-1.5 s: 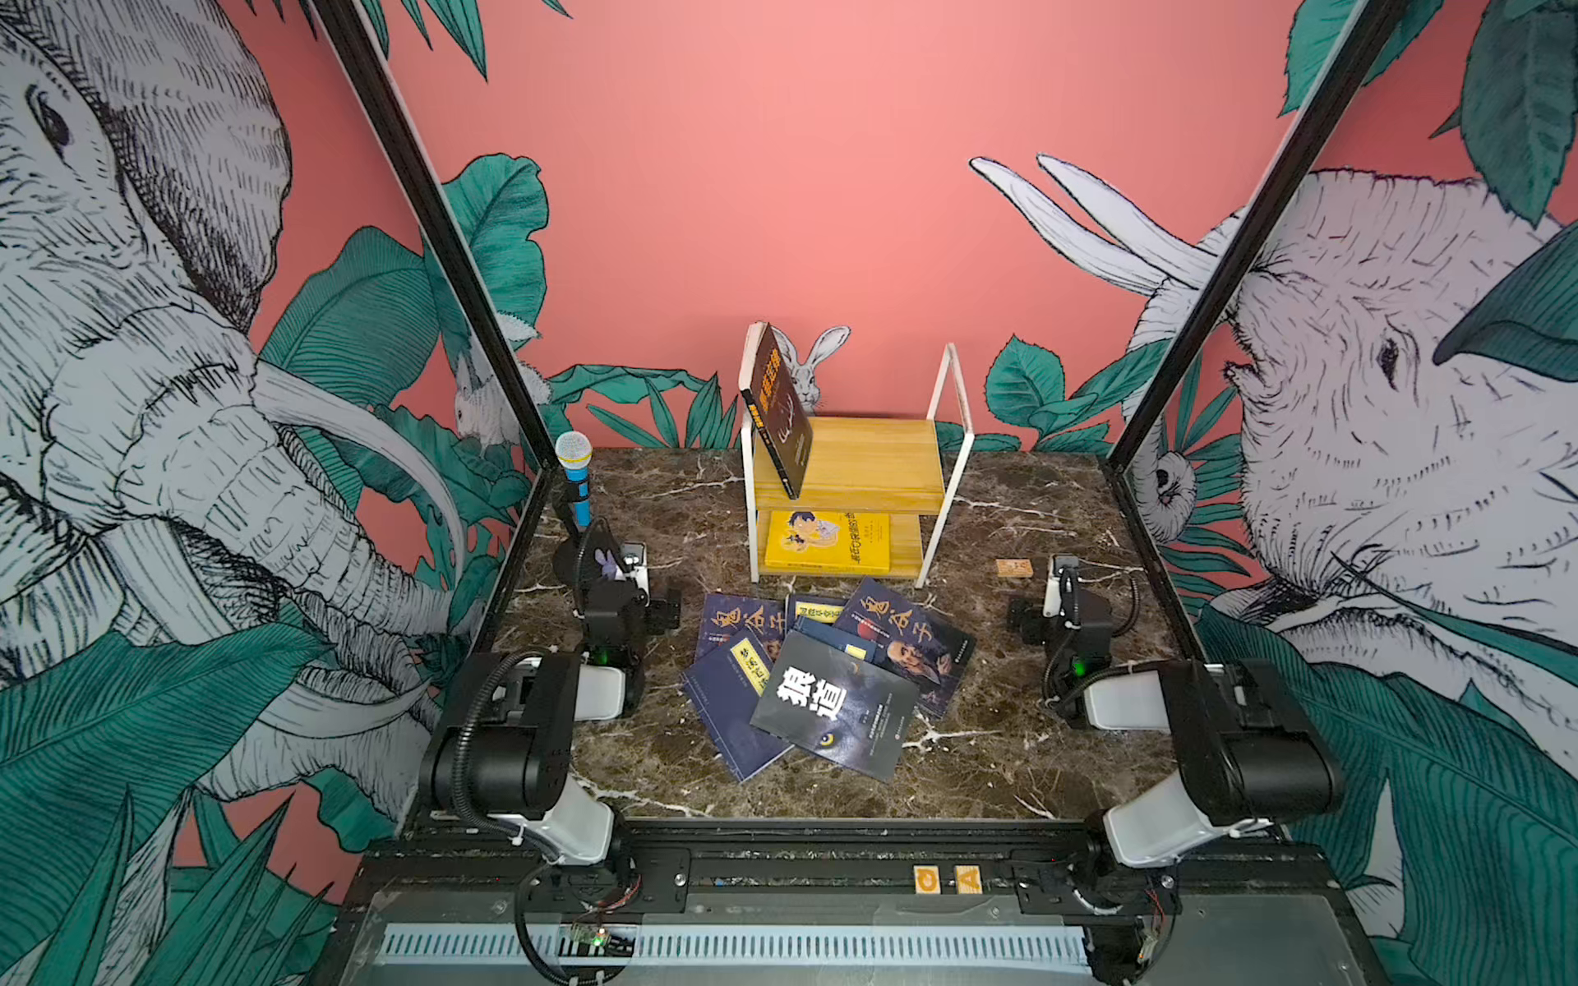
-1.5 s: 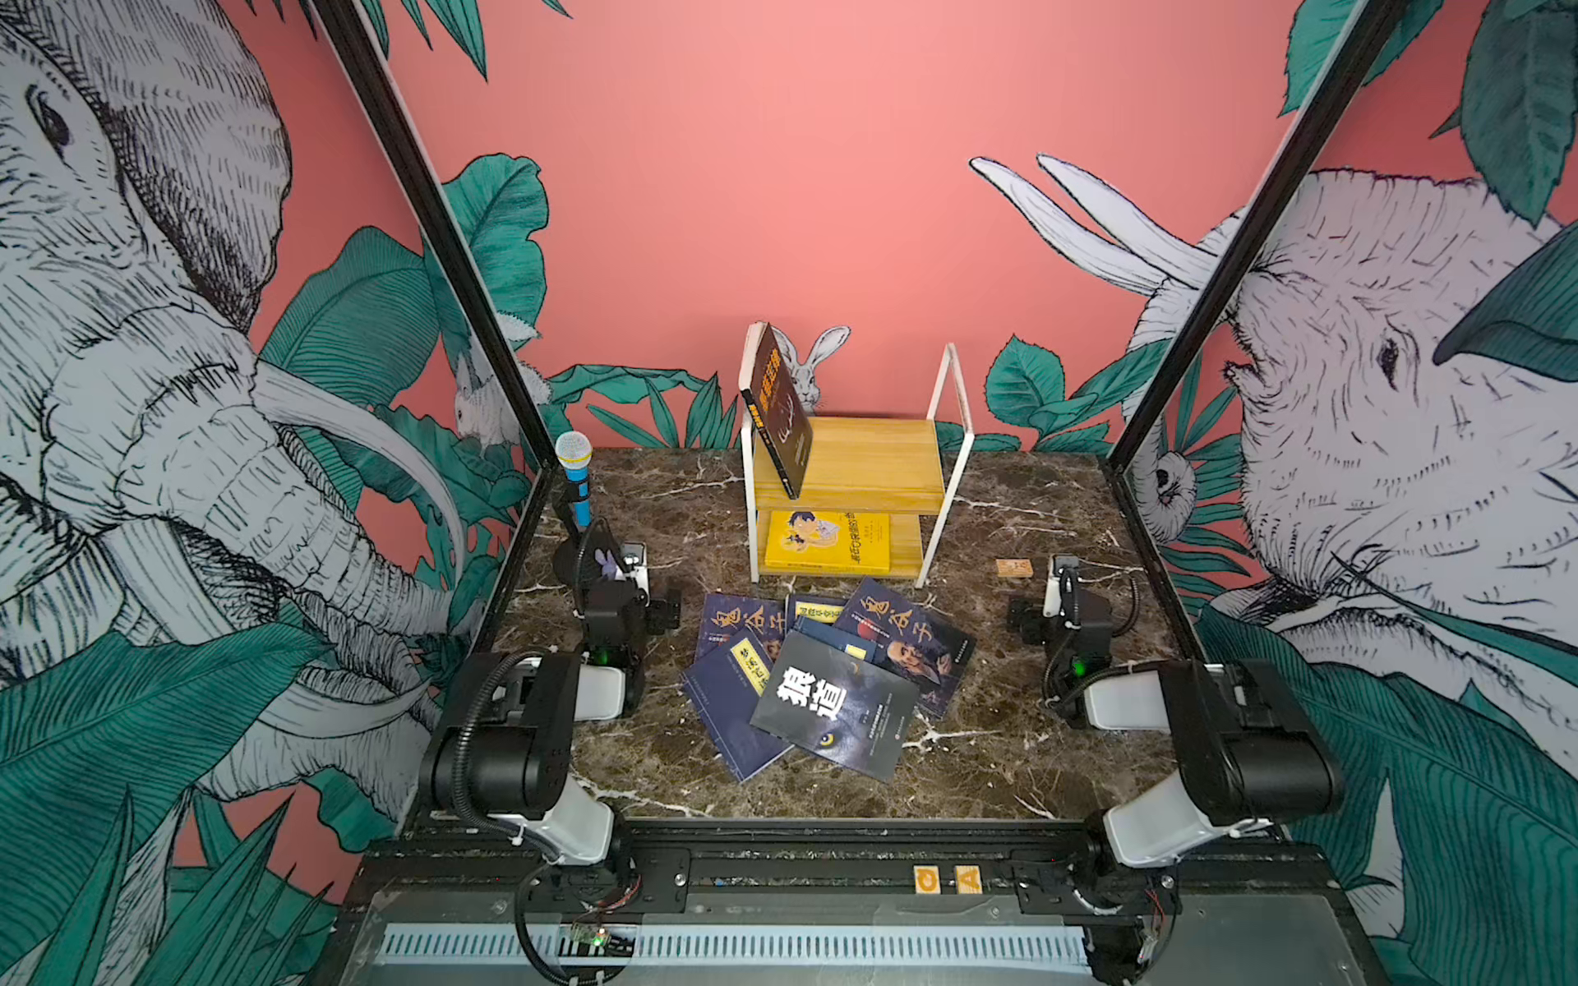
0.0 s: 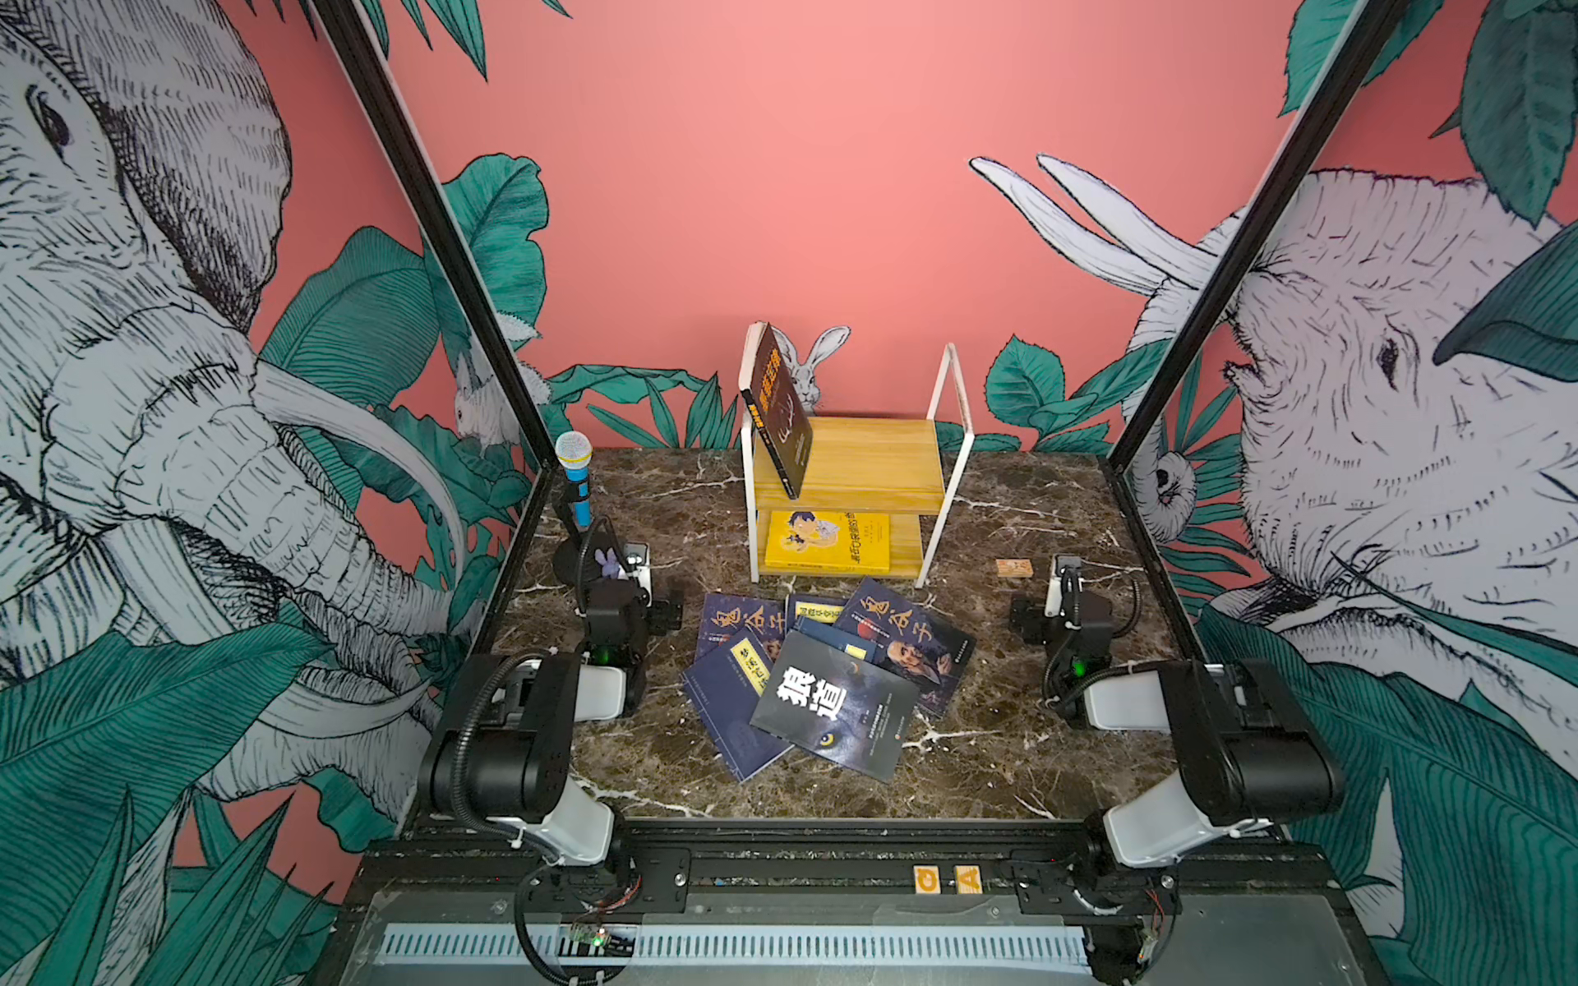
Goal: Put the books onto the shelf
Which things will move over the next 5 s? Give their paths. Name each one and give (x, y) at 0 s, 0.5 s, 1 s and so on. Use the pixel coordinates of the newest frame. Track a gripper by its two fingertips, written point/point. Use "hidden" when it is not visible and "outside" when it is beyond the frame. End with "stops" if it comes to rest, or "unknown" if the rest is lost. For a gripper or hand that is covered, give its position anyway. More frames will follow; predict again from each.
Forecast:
left gripper: (597, 579)/(676, 582) (659, 612)/(708, 594) (722, 644)/(741, 606) (753, 665)/(771, 625) (763, 676)/(783, 638) (776, 686)/(790, 657) (784, 686)/(793, 665) (789, 684)/(795, 670) (796, 683)/(801, 675) (799, 683)/(804, 675) (786, 675)/(792, 666)
right gripper: (1013, 594)/(1095, 594) (999, 609)/(1068, 600) (984, 623)/(1041, 605) (946, 687)/(986, 654) (907, 724)/(933, 683) (890, 732)/(910, 692) (884, 734)/(903, 695) (880, 736)/(898, 699) (878, 737)/(895, 700) (878, 737)/(895, 700) (865, 730)/(883, 690)

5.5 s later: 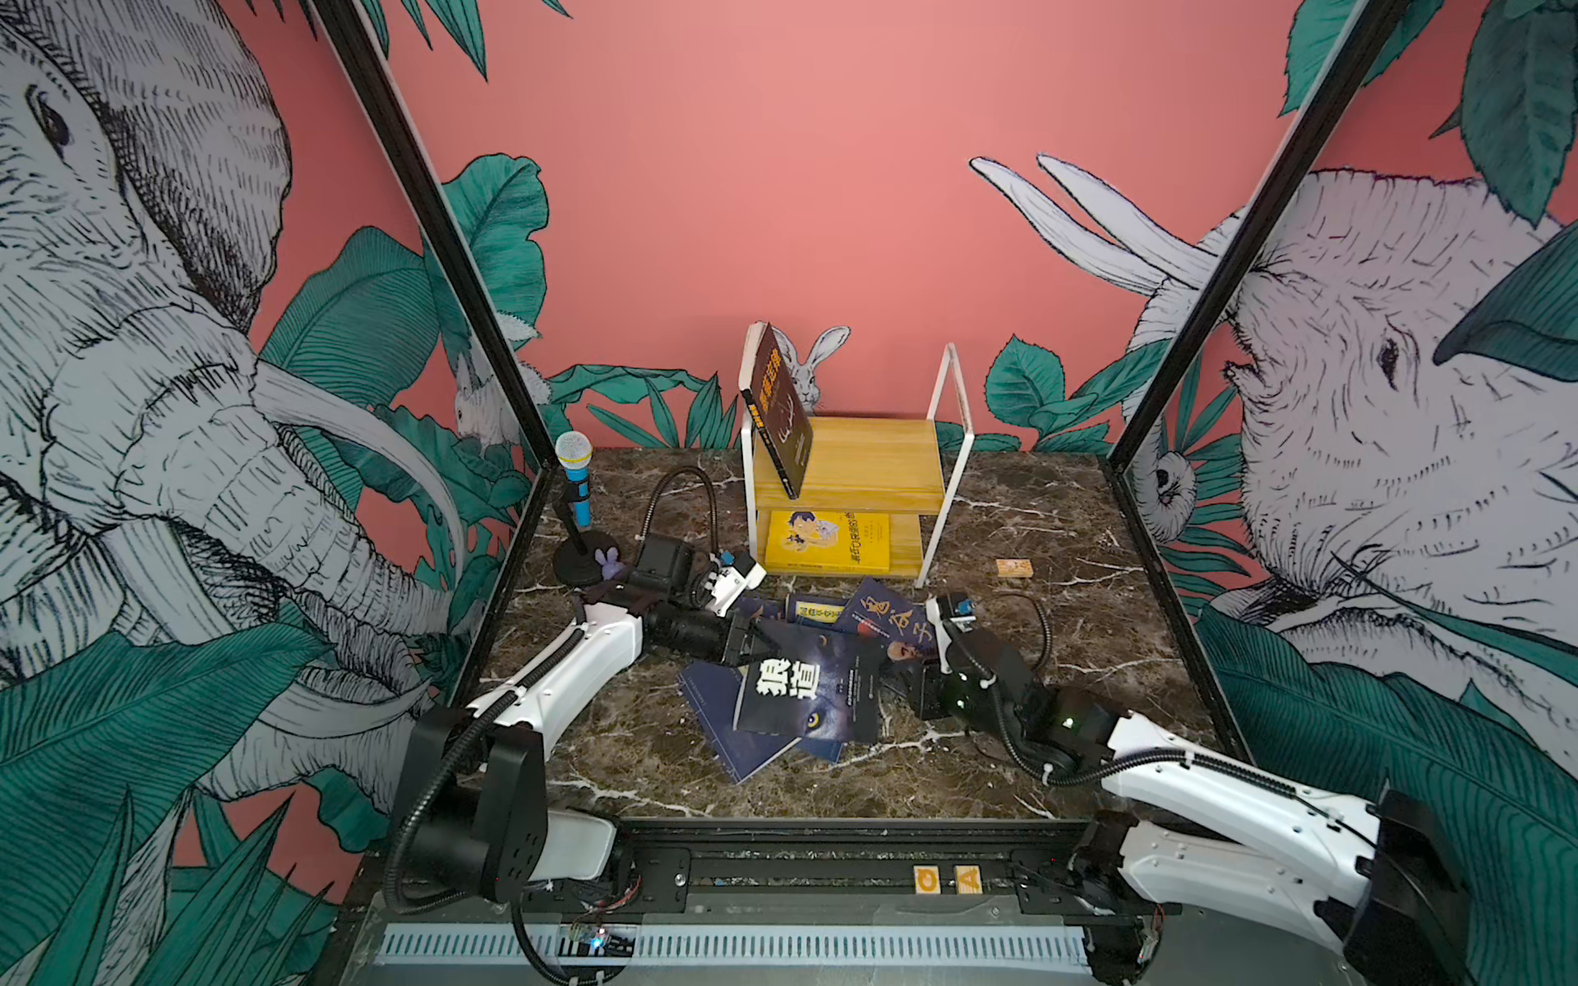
dark book with white characters: (809, 680) (786, 636) (750, 599) (757, 592) (765, 592) (772, 601) (786, 600) (831, 573) (882, 496) (874, 437) (886, 409)
left gripper: (774, 656)/(779, 646) (742, 616)/(745, 606) (705, 589)/(703, 579) (710, 584)/(708, 574) (715, 584)/(713, 574) (721, 586)/(718, 576) (700, 570)/(688, 554) (686, 547)/(668, 535) (681, 540)/(647, 535) (685, 549)/(626, 541) (685, 570)/(616, 565)
right gripper: (880, 685)/(907, 648) (883, 658)/(925, 621) (841, 666)/(893, 629) (793, 669)/(856, 647) (775, 652)/(820, 628) (780, 638)/(804, 623) (795, 626)/(806, 617) (842, 599)/(852, 594) (897, 537)/(907, 532) (887, 489)/(900, 486) (881, 460)/(893, 460)

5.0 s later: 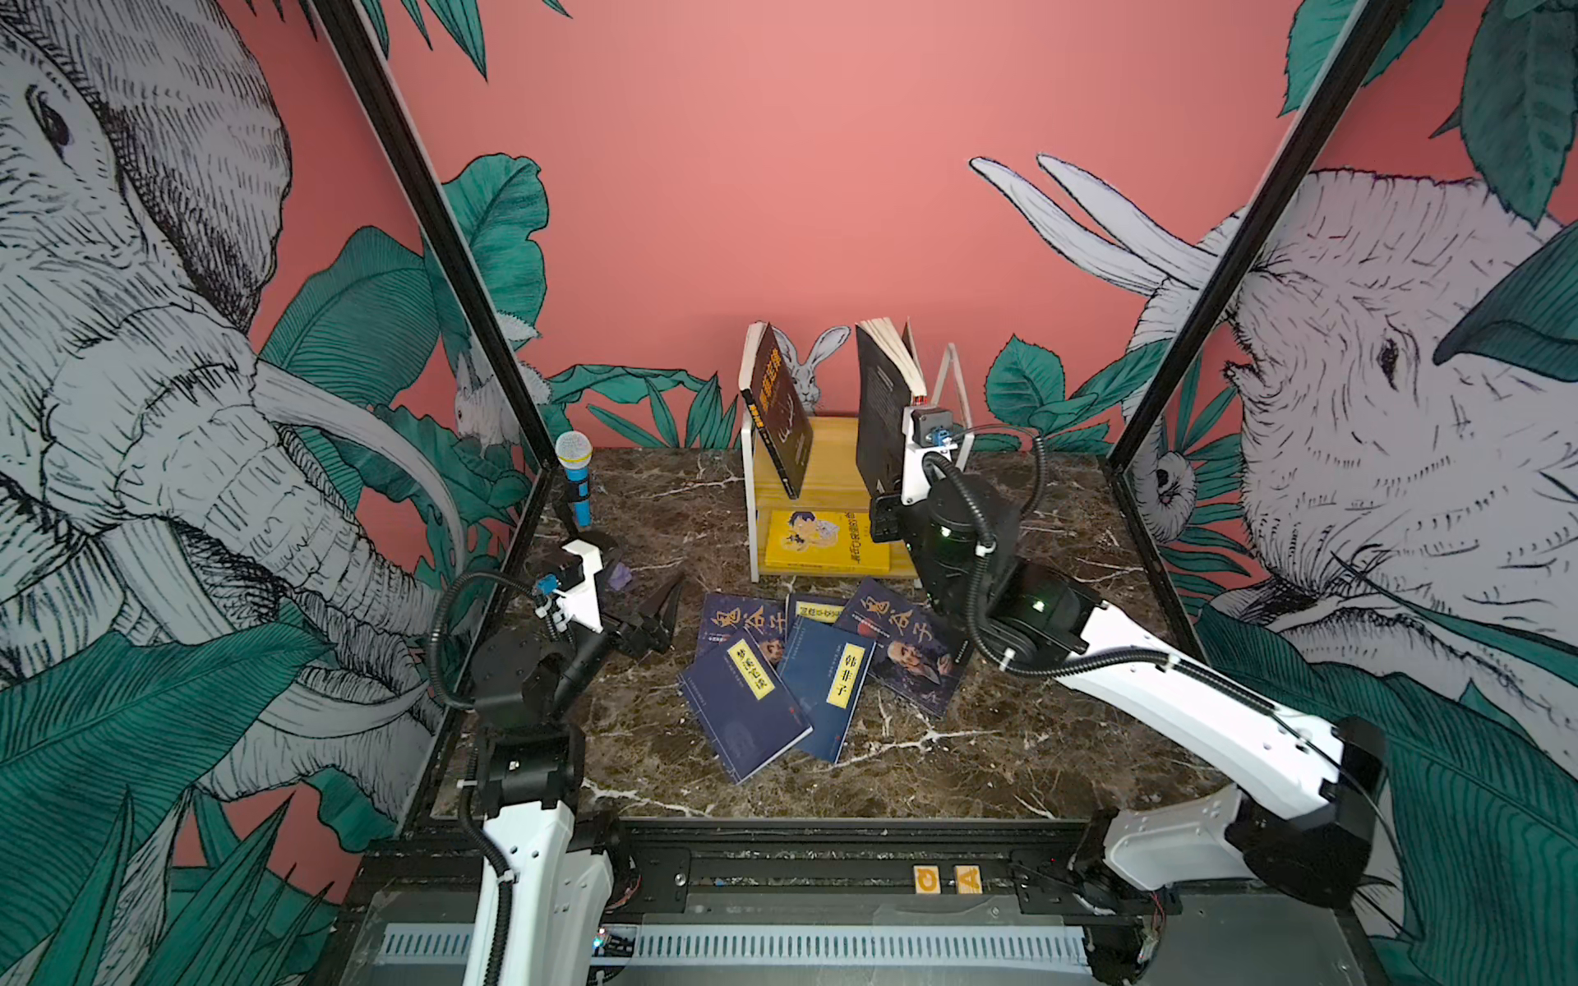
dark book with white characters: (888, 409) (868, 400) (849, 401) (839, 404) (836, 404) (820, 407) (814, 407) (806, 407) (796, 407) stops
right gripper: (883, 461)/(895, 461) (853, 443)/(865, 443) (830, 436)/(842, 436) (821, 436)/(834, 436) (819, 436)/(831, 436) (809, 436)/(822, 436) (805, 436)/(819, 436) (796, 436)/(814, 436) (781, 436)/(804, 434) (782, 461)/(806, 457) (812, 467)/(831, 462)

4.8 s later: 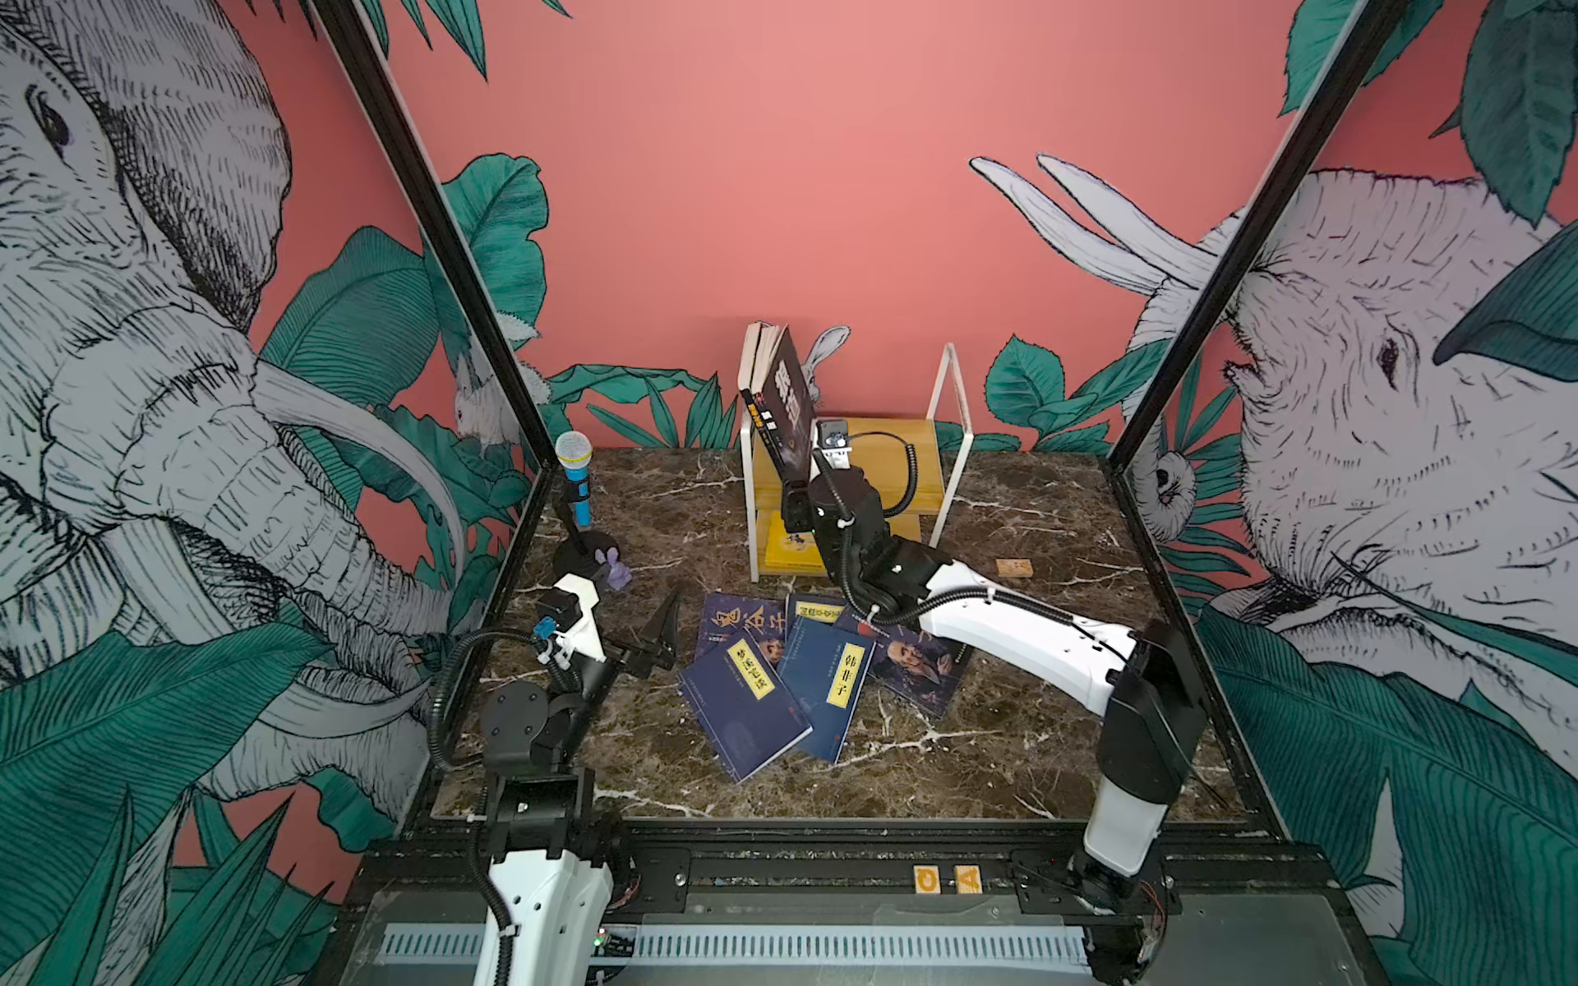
left gripper: (681, 584)/(602, 579) (679, 584)/(602, 579) (676, 584)/(600, 579) (676, 584)/(599, 579) (676, 584)/(599, 579) (676, 584)/(599, 579) (676, 584)/(599, 579) (676, 584)/(599, 579) (678, 578)/(605, 575) (690, 584)/(636, 574) (708, 611)/(687, 586)
right gripper: (786, 478)/(809, 473) (842, 454)/(857, 449) (839, 453)/(850, 446) (824, 453)/(833, 445) (815, 451)/(825, 444) (808, 451)/(818, 444) (806, 451)/(816, 444) (817, 456)/(826, 448) (835, 484)/(850, 474) (836, 564)/(858, 542) (819, 672)/(846, 633)

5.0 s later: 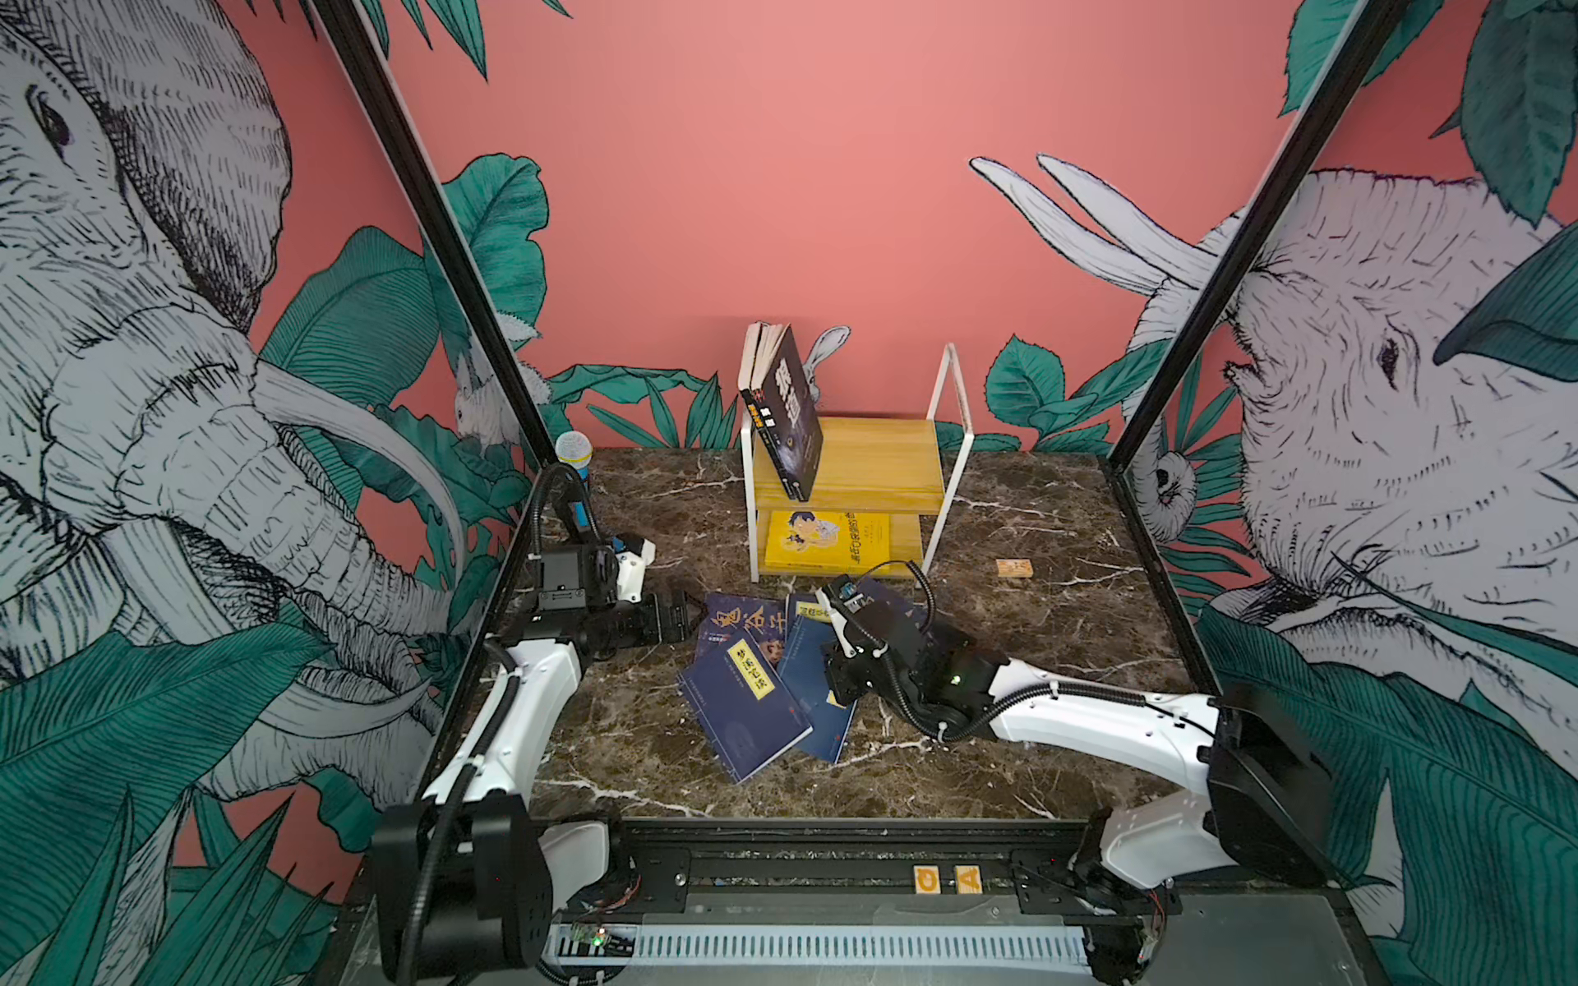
navy book with yellow label: (745, 705) (745, 705) (745, 705) (744, 704) (743, 703) (746, 705) (765, 679) (771, 659) (773, 642) (774, 629) (779, 628)
left gripper: (708, 609)/(685, 584) (711, 635)/(709, 606) (714, 658)/(726, 629) (718, 668)/(731, 649) (721, 665)/(728, 656) (718, 658)/(725, 651) (723, 638)/(729, 629) (723, 624)/(726, 615) (720, 613)/(721, 603) (718, 605)/(718, 593) (723, 609)/(716, 587)
right gripper: (821, 670)/(848, 631) (789, 700)/(811, 656) (771, 719)/(790, 672) (775, 722)/(792, 675) (778, 722)/(792, 675) (781, 721)/(795, 674) (785, 696)/(806, 651) (761, 682)/(796, 646) (728, 671)/(780, 646) (710, 662)/(764, 647) (745, 655)/(760, 648)

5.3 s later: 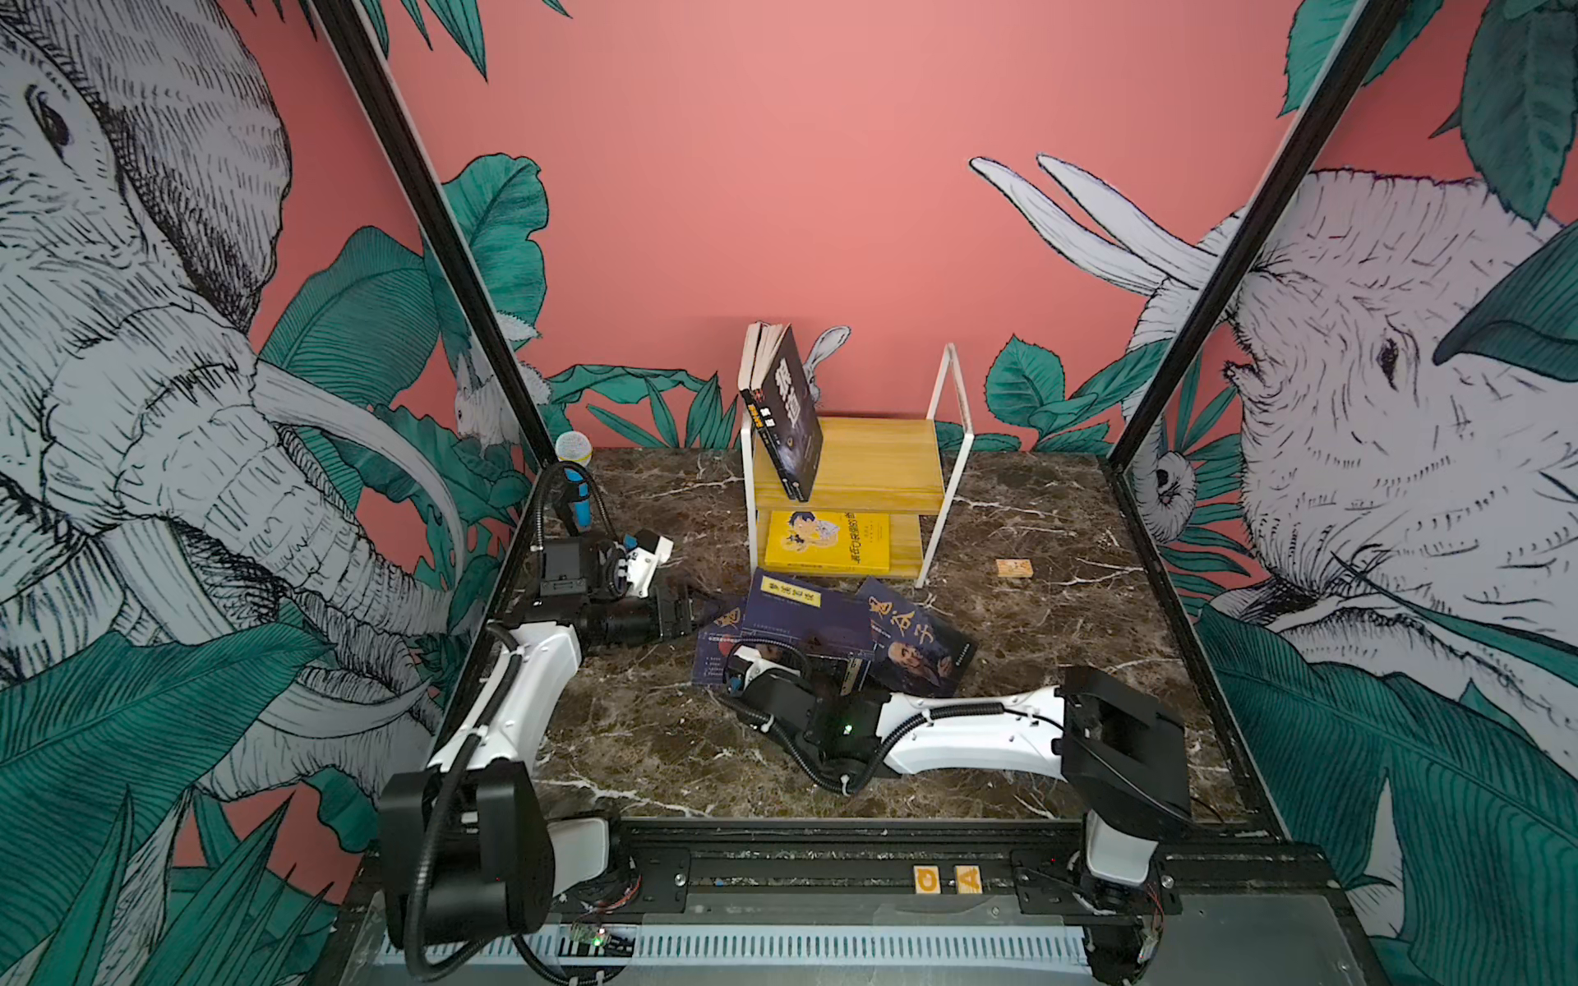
navy book with yellow label: (804, 619) (822, 580) (828, 557) (828, 553) (822, 564) (828, 557) (828, 552) stops
right gripper: (772, 646)/(786, 638) (792, 604)/(807, 597) (796, 577)/(811, 569) (796, 575)/(811, 567) (789, 579)/(804, 571) (794, 569)/(809, 562) (794, 564)/(808, 556) (792, 558)/(806, 550) (791, 552)/(806, 544) (788, 542)/(807, 532) (779, 542)/(811, 528)

